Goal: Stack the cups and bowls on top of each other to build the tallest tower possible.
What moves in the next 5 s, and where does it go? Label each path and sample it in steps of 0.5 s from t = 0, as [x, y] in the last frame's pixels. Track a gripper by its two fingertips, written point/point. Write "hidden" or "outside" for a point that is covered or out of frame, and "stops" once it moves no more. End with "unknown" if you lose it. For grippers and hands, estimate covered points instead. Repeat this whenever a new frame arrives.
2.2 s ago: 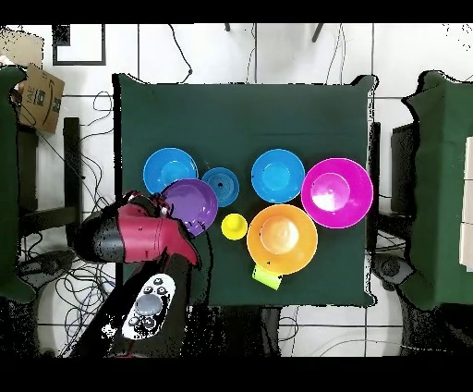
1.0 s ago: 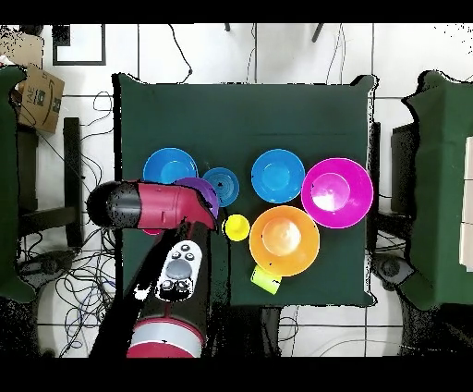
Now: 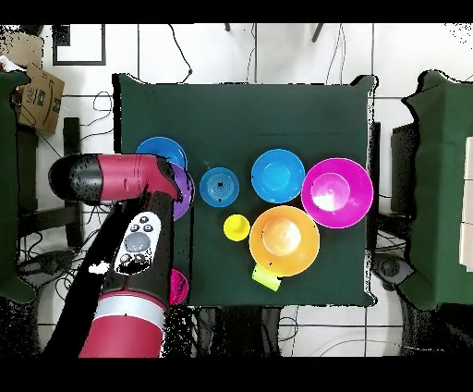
purple bowl: [166, 192] [165, 184] [163, 173] [161, 162] [161, 159] [163, 162] [160, 163] [154, 163] stops
blue bowl: [162, 163] [156, 160] [154, 158] hidden hidden hidden hidden hidden hidden hidden hidden
gripper: [137, 171]/[137, 171] [137, 163]/[137, 163] [134, 154]/[134, 154] [131, 144]/[131, 144] [133, 142]/[133, 142] [138, 149]/[138, 149] [130, 153]/[130, 153] [122, 152]/[131, 155] [124, 152]/[137, 157] stops

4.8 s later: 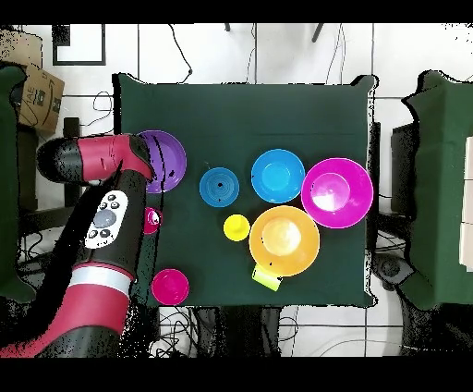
gripper: [126, 151]/[139, 157] [120, 143]/[133, 149] [101, 127]/[116, 133] [90, 110]/[106, 118] [113, 102]/[129, 112] [136, 121]/[151, 130] [134, 131]/[149, 140] [136, 140]/[150, 148] [149, 152]/[163, 160] [164, 153]/[177, 161] [168, 154]/[181, 162]

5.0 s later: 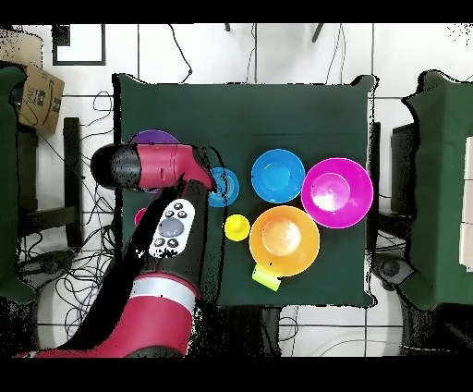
gripper: [168, 155]/[181, 162] [169, 162]/[181, 169] [169, 163]/[182, 170] [167, 158]/[179, 165] [169, 149]/[182, 157] [175, 147]/[188, 155] [180, 151]/[193, 159] [185, 159]/[198, 166] [184, 156]/[196, 163] [179, 158]/[191, 165] [172, 160]/[185, 166]

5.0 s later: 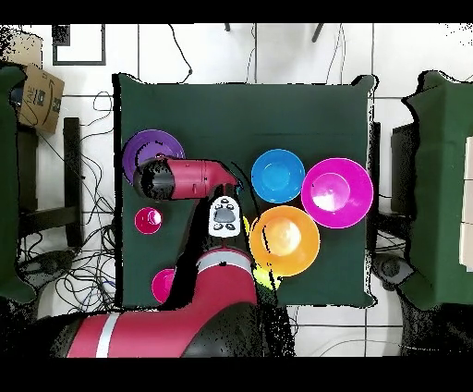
purple bowl: [154, 160] [154, 160] [154, 160] [154, 160] [153, 159] [152, 156] [152, 156] [152, 156] [171, 152] [192, 149] [200, 148]
gripper: [172, 160]/[185, 166] [172, 160]/[184, 166] [172, 162]/[184, 168] [173, 163]/[186, 169] [173, 161]/[186, 167] [174, 159]/[180, 162] [174, 159]/[179, 162] [175, 159]/[180, 162] [189, 156]/[194, 159] [215, 154]/[220, 156] [222, 154]/[227, 156]

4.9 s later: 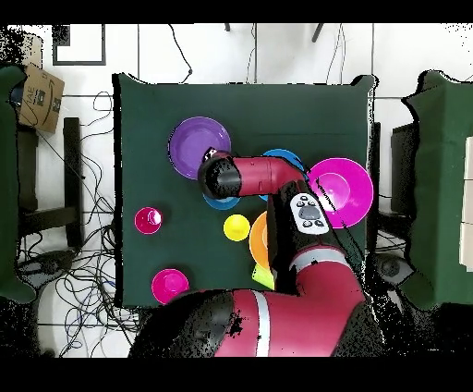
gripper: [221, 154]/[226, 156] [222, 154]/[227, 156] [219, 155]/[232, 160] [220, 155]/[233, 160] [219, 153]/[232, 158] [217, 154]/[231, 159] [215, 156]/[229, 161] [204, 159]/[218, 164] [194, 169]/[209, 173] [183, 175]/[199, 177] [182, 179]/[197, 179]

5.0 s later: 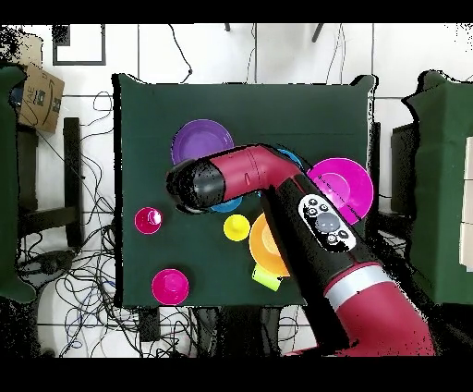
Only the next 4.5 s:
gripper: [183, 181]/[199, 180] [192, 184]/[208, 184] [203, 186]/[218, 185] [219, 199]/[233, 196] [218, 207]/[231, 203] [217, 205]/[230, 200] [225, 197]/[239, 192] [235, 198]/[249, 194] [246, 205]/[261, 203] [257, 206]/[271, 208]

